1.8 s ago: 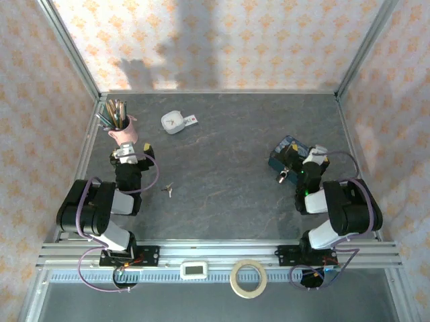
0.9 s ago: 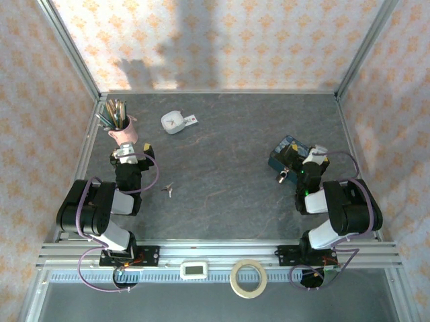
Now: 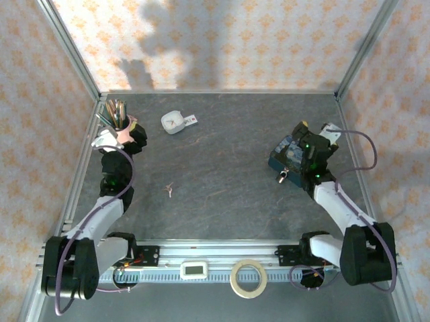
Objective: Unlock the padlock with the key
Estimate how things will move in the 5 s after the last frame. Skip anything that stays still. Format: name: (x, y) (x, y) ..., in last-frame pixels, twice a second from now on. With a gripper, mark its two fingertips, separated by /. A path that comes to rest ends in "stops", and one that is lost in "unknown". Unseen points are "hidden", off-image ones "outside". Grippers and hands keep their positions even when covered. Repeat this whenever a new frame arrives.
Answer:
blue Starry Night tin box: (293, 161) (288, 159) (284, 157) (258, 148) (232, 138) stops
small metal padlock: (283, 176) (278, 174) (274, 173) (253, 165) (232, 157) (232, 157) (232, 157) (232, 157) (232, 157) hidden hidden
small keys on a ring: (168, 189) (168, 189) (168, 189) (168, 189) (168, 189) (168, 189) hidden hidden (236, 179) stops
robot's left gripper: (113, 133)/(134, 123) (164, 141)/(182, 135) (163, 139)/(180, 131) (158, 143)/(174, 134) (155, 164)/(169, 157) (160, 182)/(167, 179) (171, 184)/(171, 184) (209, 177)/(209, 177) (199, 162)/(209, 157) (182, 159)/(192, 153) (183, 160)/(193, 154)
robot's right gripper: (306, 124)/(328, 138) (320, 144)/(337, 162) (291, 158)/(305, 169) (251, 142)/(264, 145) (238, 129)/(256, 130) (245, 140)/(265, 143) (247, 140)/(268, 143) (248, 138)/(268, 143) (236, 159)/(251, 161) (233, 174)/(244, 174) (239, 177)/(243, 177)

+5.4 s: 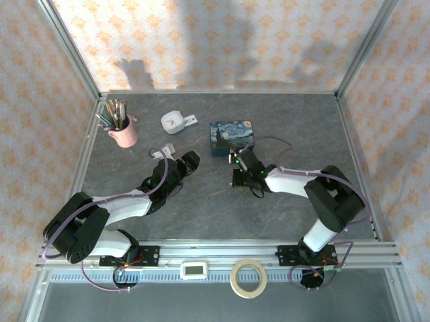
small keys on a ring: (234, 184) (228, 170) (227, 167) (226, 166) (225, 162) (226, 158) (227, 160) (225, 162) (226, 163) (222, 164) (221, 163)
robot's left gripper: (188, 159)/(196, 153) (210, 169)/(216, 163) (221, 167)/(225, 162) (225, 164)/(226, 162) (224, 159)/(224, 159) (224, 152)/(224, 152) stops
robot's right gripper: (238, 177)/(238, 177) (229, 167)/(229, 167) (230, 163)/(230, 163) (230, 161)/(230, 161) (230, 158)/(241, 162) (235, 145)/(244, 145) (227, 156)/(231, 155) (227, 160)/(230, 159) (227, 159)/(230, 158) (223, 162)/(226, 161) (223, 165)/(226, 164)

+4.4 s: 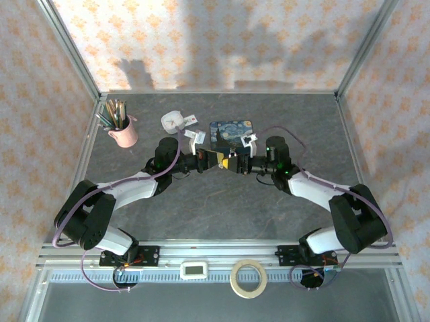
small keys on a ring: (222, 164) (221, 163) (220, 161) (219, 162) (226, 153) (230, 153) (229, 158) (221, 148) stops
robot's left gripper: (223, 155)/(223, 155) (223, 155)/(223, 155) (221, 152)/(221, 152) (217, 150)/(221, 150) (210, 143)/(218, 139) (224, 145)/(230, 141) (227, 143)/(228, 143) (221, 138)/(221, 138) stops
robot's right gripper: (223, 162)/(226, 161) (224, 164)/(227, 163) (220, 166)/(222, 165) (221, 163)/(221, 163) (231, 154)/(231, 154) (228, 155)/(228, 155) (226, 156)/(229, 155) (233, 141)/(238, 139) (224, 149)/(225, 148) (221, 149)/(222, 148) (220, 151)/(221, 149)

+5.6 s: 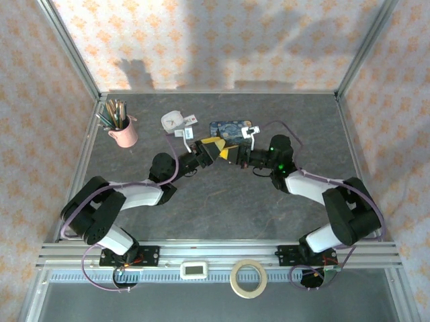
small keys on a ring: (222, 152) (224, 152) (225, 153) (227, 153) (227, 152) (227, 152) (228, 153) (229, 155) stops
robot's left gripper: (220, 138)/(223, 140) (220, 140)/(223, 141) (225, 144)/(225, 144) (226, 142)/(226, 142) (227, 141)/(227, 141) (224, 140)/(224, 140) (224, 142)/(224, 142) (210, 142)/(214, 140) (218, 153)/(222, 148) (226, 149)/(228, 145) (229, 148)/(229, 148)
robot's right gripper: (221, 152)/(221, 152) (224, 154)/(224, 154) (224, 154)/(225, 154) (231, 147)/(234, 146) (227, 148)/(228, 147) (225, 153)/(226, 152) (225, 152)/(225, 152) (231, 152)/(231, 152) (234, 157)/(234, 157) stops

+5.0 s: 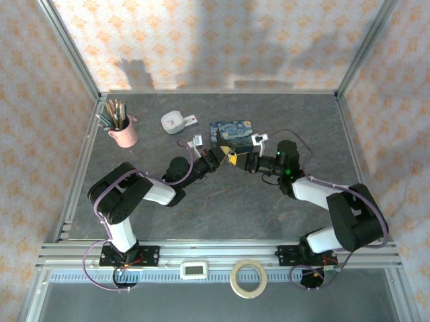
small keys on a ring: (230, 157) (230, 156) (230, 156) (230, 155) (230, 156) (239, 154) (247, 152) (250, 153) (246, 158) (241, 163) (238, 168)
robot's left gripper: (229, 148)/(229, 148) (229, 147)/(229, 147) (229, 147)/(229, 147) (229, 146)/(229, 146) (229, 146)/(229, 146) (217, 146)/(221, 143) (224, 157)/(232, 156) (229, 156)/(238, 155) (235, 152)/(236, 152) (233, 156)/(233, 155) (233, 156)/(234, 156)
robot's right gripper: (231, 158)/(232, 158) (233, 152)/(234, 151) (229, 154)/(231, 153) (229, 155)/(231, 154) (229, 155)/(229, 155) (239, 155)/(239, 155) (254, 153)/(254, 153) (254, 153)/(254, 153) (253, 157)/(253, 157) (243, 169)/(243, 169) (238, 168)/(238, 168)

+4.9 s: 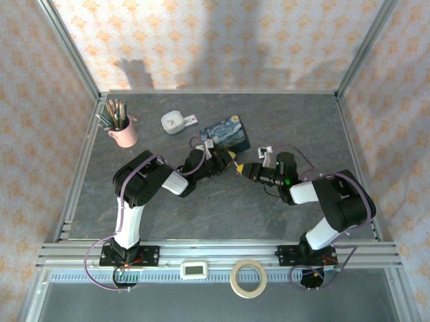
robot's right gripper: (239, 168)/(239, 168) (240, 168)/(240, 168) (240, 170)/(240, 170) (239, 169)/(239, 169) (240, 168)/(240, 168) (240, 166)/(240, 166) (237, 162)/(237, 162) (239, 162)/(239, 162) (246, 159)/(249, 162) (242, 162)/(243, 164) (241, 161)/(242, 162)

